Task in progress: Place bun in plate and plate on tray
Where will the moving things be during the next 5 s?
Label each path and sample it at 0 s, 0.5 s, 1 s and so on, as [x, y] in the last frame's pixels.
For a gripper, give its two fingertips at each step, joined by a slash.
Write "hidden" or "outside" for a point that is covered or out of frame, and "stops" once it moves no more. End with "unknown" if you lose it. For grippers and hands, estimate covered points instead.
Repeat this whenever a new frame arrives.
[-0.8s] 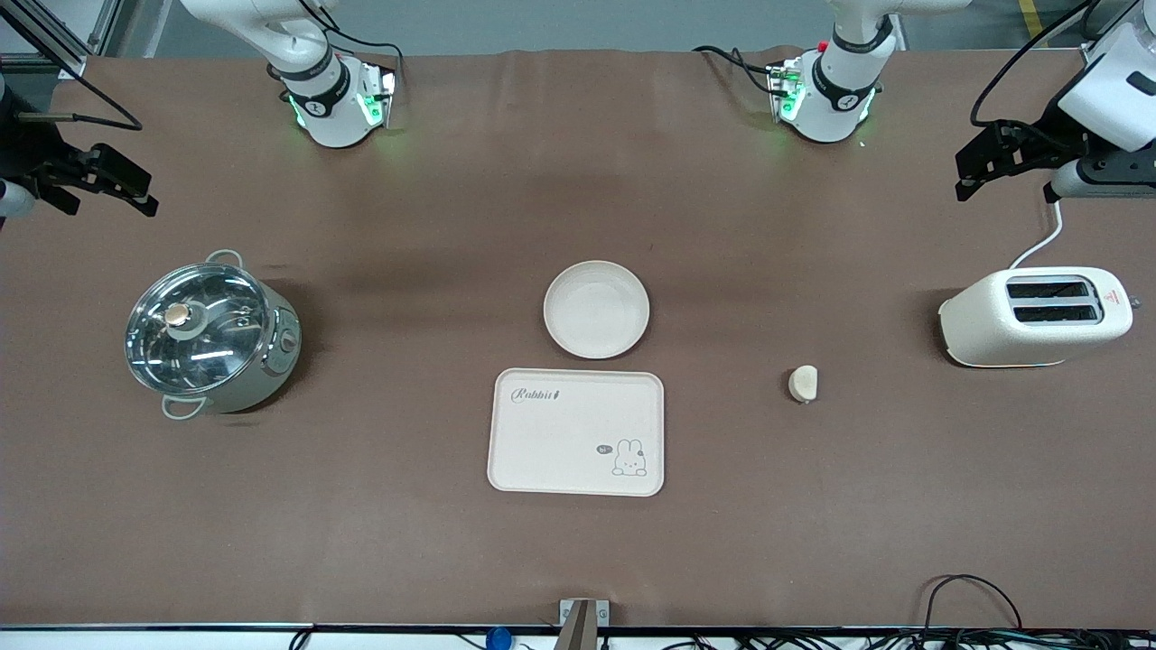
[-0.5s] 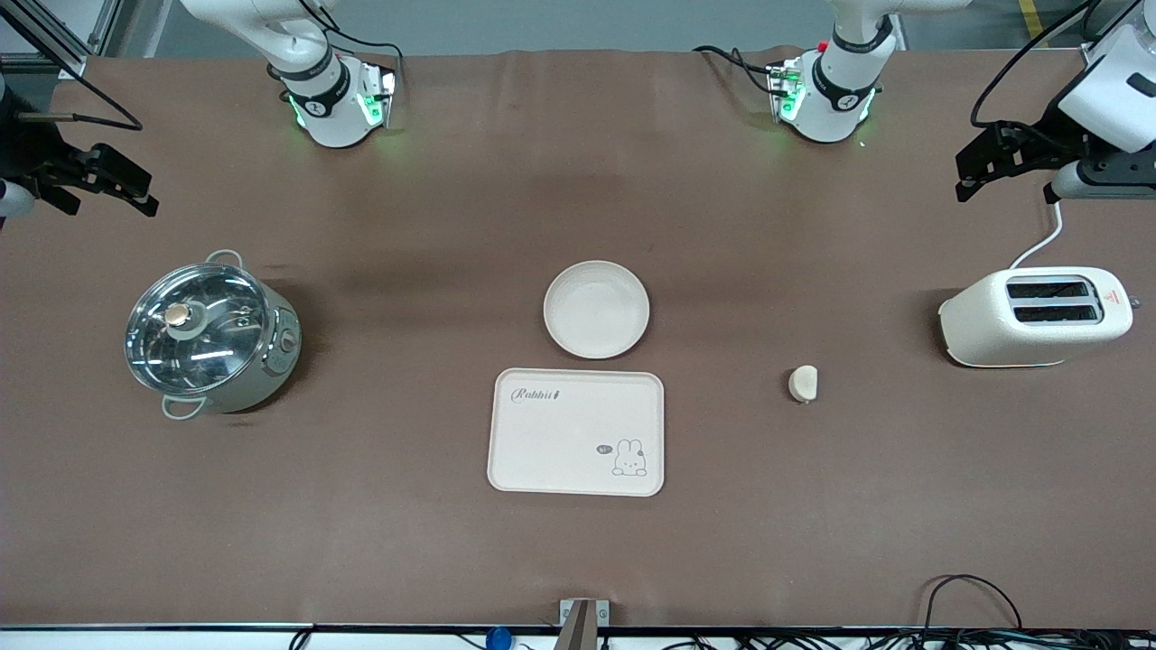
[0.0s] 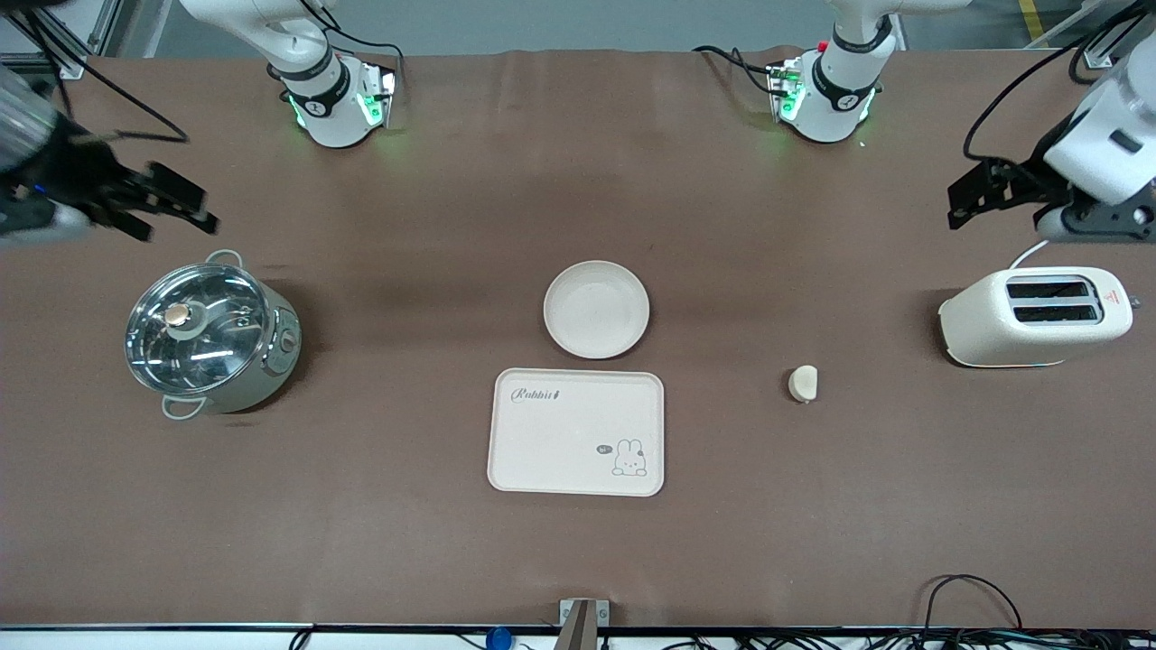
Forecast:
small white bun: [804, 383] [804, 383] [804, 383] [804, 383] [802, 384] [750, 370] [675, 342] [614, 307] hidden [618, 305] [621, 307]
robot's left gripper: [954, 223]/[1031, 225] [899, 295]/[964, 290] [819, 354]/[871, 347] [791, 382]/[836, 376] [786, 383]/[815, 380] [741, 377]/[759, 373] [657, 340]/[674, 334] [607, 308]/[627, 298] [599, 320]/[639, 300] [680, 349]/[731, 323] [823, 354]/[888, 334]
robot's right gripper: [157, 238]/[218, 231] [354, 338]/[403, 333] [450, 312]/[493, 307] [486, 300]/[526, 298] [512, 294]/[551, 293] [518, 301]/[557, 300] [524, 302]/[562, 301] [537, 302]/[568, 301] [543, 304]/[563, 302] [542, 307]/[559, 305] [550, 307]/[552, 307]

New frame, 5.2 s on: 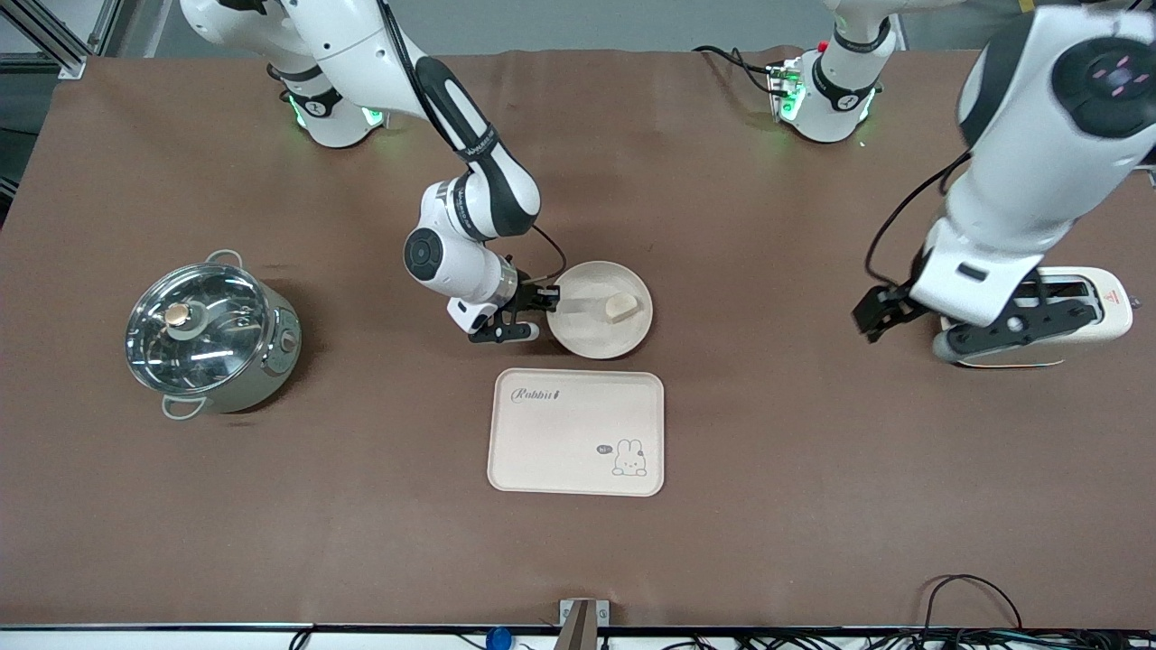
small white bun: [621, 307] [605, 338] [590, 369] [585, 400] [598, 418] stops
round cream plate: [600, 309] [584, 340] [568, 371] [563, 400] [575, 420] stops
robot's left gripper: [868, 337]/[939, 319] [922, 264]/[1004, 255] [968, 226]/[1051, 223] [963, 214]/[1046, 212] [962, 216]/[1045, 214] stops
robot's right gripper: [551, 307]/[553, 307] [552, 313]/[554, 313] [517, 362]/[519, 362] [511, 389]/[513, 389] [527, 412]/[529, 412] [532, 410]/[535, 411] [516, 410]/[546, 413] [473, 433]/[509, 439] [308, 395]/[340, 400] [86, 296]/[141, 289] outside/[64, 217]

